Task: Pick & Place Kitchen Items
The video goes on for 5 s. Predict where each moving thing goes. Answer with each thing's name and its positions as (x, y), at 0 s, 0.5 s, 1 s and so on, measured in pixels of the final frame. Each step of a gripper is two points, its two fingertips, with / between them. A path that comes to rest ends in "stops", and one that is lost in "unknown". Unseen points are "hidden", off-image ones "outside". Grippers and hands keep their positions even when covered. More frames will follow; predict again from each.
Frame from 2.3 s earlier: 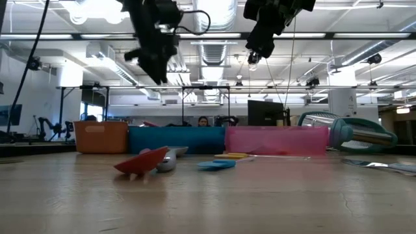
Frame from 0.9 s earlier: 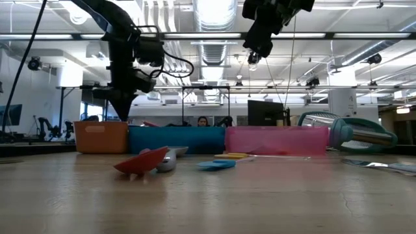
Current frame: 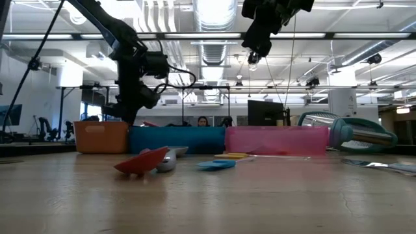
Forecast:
robot's left gripper: (128, 128)/(128, 128) (132, 127)/(132, 127) (139, 123)/(139, 123) (138, 113)/(137, 113) (147, 73)/(147, 73) (154, 59)/(154, 59) (140, 79)/(140, 80) (136, 80)/(136, 80) (131, 71)/(131, 71) (128, 75)/(128, 75) (128, 75)/(128, 75)
robot's right gripper: (243, 39)/(242, 44) (243, 39)/(242, 43) (243, 39)/(242, 43) (244, 39)/(242, 43) (243, 39)/(242, 43) (243, 39)/(242, 43) (239, 45)/(238, 48) (242, 95)/(242, 96) (245, 128)/(243, 132) (242, 140)/(238, 141) (233, 142)/(227, 142)

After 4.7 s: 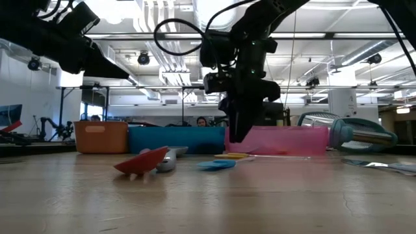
yellow-handled whisk: (260, 156) (260, 156) (260, 156) (261, 155) (256, 136) (251, 114) (258, 109) (272, 117) (287, 125) (289, 133) (287, 140)
robot's right gripper: (237, 142)/(232, 143) (234, 143)/(227, 141) (224, 143)/(219, 140) (231, 167)/(226, 164) (231, 162)/(230, 161) (223, 123)/(223, 123) (242, 93)/(242, 93) (267, 109)/(267, 109) (273, 130)/(273, 130) (272, 135)/(271, 135) (271, 136)/(266, 134)

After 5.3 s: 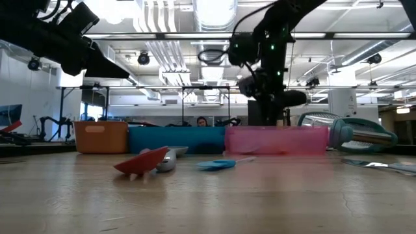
metal table knife: (385, 166) (385, 166) (385, 166) (385, 166) (385, 166) (385, 166) (385, 166) (385, 166) (385, 166) (385, 166) (359, 120)
robot's left gripper: (128, 75)/(128, 75) (128, 75)/(128, 75) (128, 75)/(128, 75) (127, 79)/(127, 79) (130, 73)/(130, 73) (144, 33)/(144, 33) (151, 45)/(151, 45) (150, 39)/(150, 39) (150, 46)/(150, 46) stops
robot's right gripper: (271, 126)/(265, 122) (254, 86)/(253, 84) (256, 52)/(255, 52) (272, 27)/(272, 27) (323, 21)/(323, 21) (390, 82)/(391, 82) (365, 78)/(367, 83) outside (406, 120)/(415, 119) outside outside

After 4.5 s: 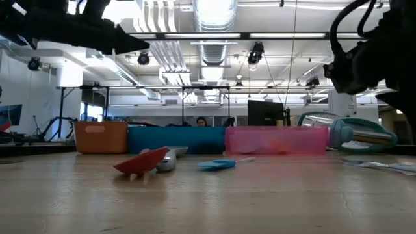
metal table knife: (385, 166) (359, 120) (333, 74) (304, 34) (266, 20) (228, 7) (221, 9) (220, 8) (218, 9) (200, 14) (153, 45)
robot's left gripper: (149, 47)/(150, 47) (149, 48)/(150, 49) (149, 52)/(149, 52) (151, 39)/(151, 39) (162, 40)/(159, 36) (188, 15)/(182, 5) outside outside outside outside (149, 52)/(150, 52)
robot's right gripper: outside outside (414, 123)/(415, 123) (301, 33)/(301, 34) outside outside outside outside outside outside outside/(218, 3)

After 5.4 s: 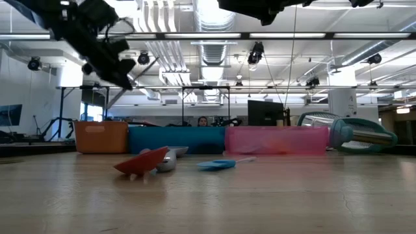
metal table knife: (132, 83) (117, 108) (117, 123) (118, 127) (120, 130) stops
robot's left gripper: (129, 89)/(130, 89) (112, 118)/(113, 118) (111, 130)/(112, 130) (108, 133)/(115, 134) (113, 109)/(121, 110) (129, 84)/(134, 79) (144, 68)/(134, 67) (146, 109)/(129, 113) (152, 131)/(136, 137) (153, 151)/(136, 157) (148, 152)/(126, 159)

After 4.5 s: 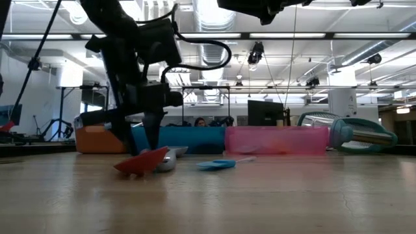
red serving spoon: (142, 161) (143, 162) (145, 162) (146, 162) (162, 108) (177, 93) (180, 102) (181, 114) (182, 129) hidden hidden
robot's left gripper: (153, 151)/(136, 157) (148, 152)/(126, 159) (156, 163)/(134, 169) (142, 167)/(135, 169) (143, 112)/(136, 113) (175, 89)/(172, 91) (175, 103)/(173, 105) (179, 111)/(177, 112) (176, 127)/(174, 129) (179, 128)/(173, 133) (182, 98)/(174, 107)
robot's right gripper: (216, 1)/(217, 3) (217, 1)/(217, 3) (217, 1)/(217, 3) (217, 1)/(217, 3) (217, 2)/(217, 3) (221, 10)/(221, 11) (244, 24)/(244, 26) (246, 32)/(246, 33) stops

